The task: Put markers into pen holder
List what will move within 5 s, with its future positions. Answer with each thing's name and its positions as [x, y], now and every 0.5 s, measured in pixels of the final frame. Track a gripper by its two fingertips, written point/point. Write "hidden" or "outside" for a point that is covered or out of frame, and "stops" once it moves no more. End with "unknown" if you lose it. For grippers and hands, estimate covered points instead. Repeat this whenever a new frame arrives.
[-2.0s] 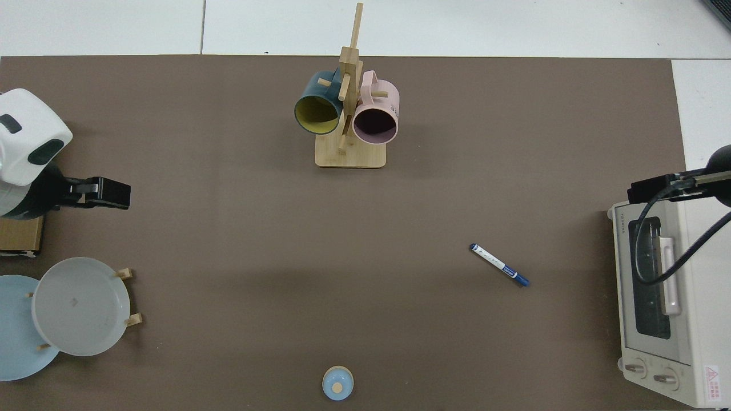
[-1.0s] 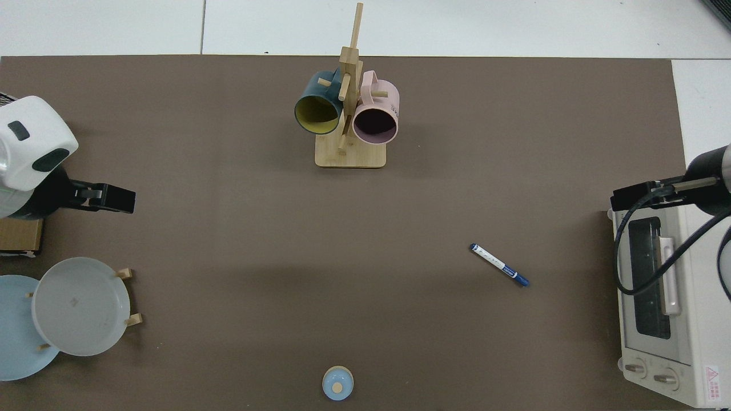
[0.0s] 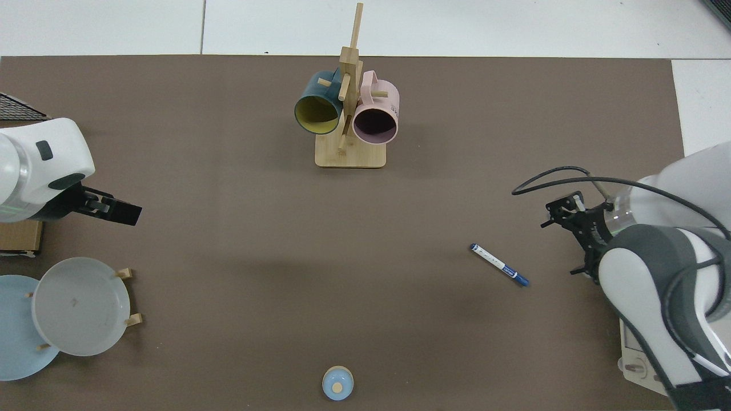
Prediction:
blue and white marker: [499, 265] [499, 265] [499, 265] [499, 265] [499, 265] [498, 270] [496, 281] [473, 271] [428, 263] [356, 254] [299, 251]
robot's left gripper: [135, 214]/[82, 197] [139, 228]/[87, 210] [140, 246]/[90, 225] [141, 255]/[92, 231] [143, 256]/[95, 231] [143, 256]/[95, 231] [145, 256]/[97, 231] [146, 247]/[106, 211] [172, 241]/[142, 195] [238, 255]/[216, 204] [261, 273]/[251, 217]
robot's right gripper: [568, 269]/[541, 226] [518, 267]/[509, 225] [516, 282]/[508, 241] [516, 291]/[508, 251] [516, 292]/[508, 254] [512, 280]/[507, 264] [508, 277]/[504, 271] [487, 266]/[483, 259] [447, 259]/[443, 251] [364, 248]/[362, 239] [316, 247]/[315, 237]

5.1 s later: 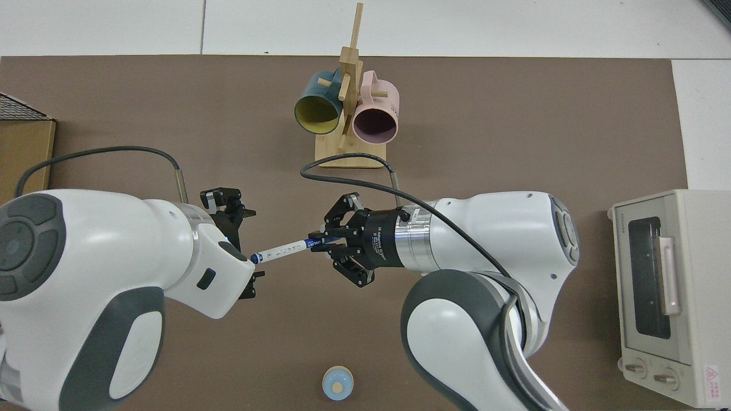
blue and white marker: [286, 250] [283, 252] [283, 252] [281, 253] [267, 256] [159, 231] [46, 216] hidden hidden hidden hidden
robot's left gripper: [259, 271]/[251, 216] [251, 285]/[244, 227] [267, 281]/[264, 243] [266, 266]/[265, 252] [230, 272]/[228, 260] [123, 249]/[118, 238] outside outside outside outside outside
robot's right gripper: [314, 248]/[313, 238] [312, 250]/[310, 241] [312, 250]/[310, 241] [311, 252]/[309, 242] [339, 267]/[324, 221] [420, 248]/[381, 218] [551, 209]/[499, 200] [636, 204]/[578, 205] [657, 199]/[596, 198] [659, 196]/[598, 200] [664, 195]/[604, 200]

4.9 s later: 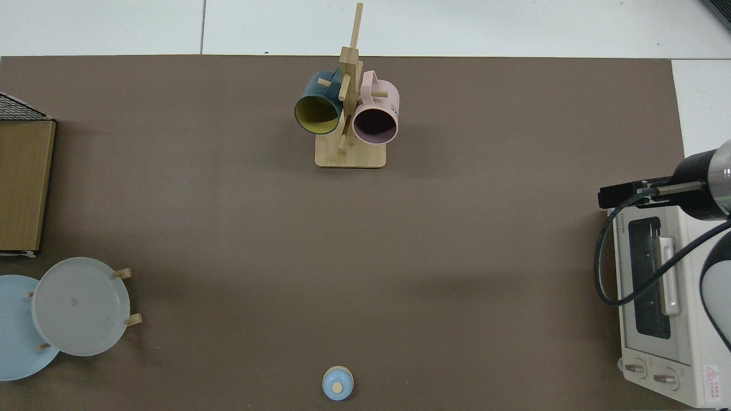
robot's left gripper: outside outside outside outside [9, 177]/[10, 121] [114, 185]/[91, 139] [132, 184]/[91, 153] [138, 196]/[84, 176] [129, 201]/[66, 194] [119, 213]/[56, 208] [121, 216]/[57, 215]

